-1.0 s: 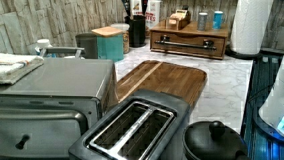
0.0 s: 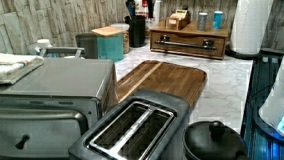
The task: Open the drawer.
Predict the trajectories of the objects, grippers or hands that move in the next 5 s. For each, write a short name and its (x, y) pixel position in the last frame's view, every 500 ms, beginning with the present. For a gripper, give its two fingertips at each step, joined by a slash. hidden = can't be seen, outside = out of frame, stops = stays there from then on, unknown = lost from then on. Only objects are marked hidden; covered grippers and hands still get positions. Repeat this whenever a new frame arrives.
robot gripper: (133, 19)/(150, 18) (149, 28)/(159, 24) (166, 30)/(173, 25) (170, 35)/(176, 28) (175, 39)/(178, 32) (176, 42)/(179, 35) (175, 44)/(179, 36) (175, 45)/(178, 37) (173, 48)/(178, 40) (173, 52)/(177, 43) (175, 56)/(179, 46)

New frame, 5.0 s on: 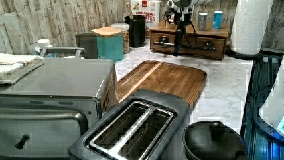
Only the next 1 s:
wooden drawer with metal handle: (189, 40) (188, 42) (186, 45)
robot gripper: (175, 56)/(179, 46) (173, 56)/(177, 47) (164, 61)/(169, 52)

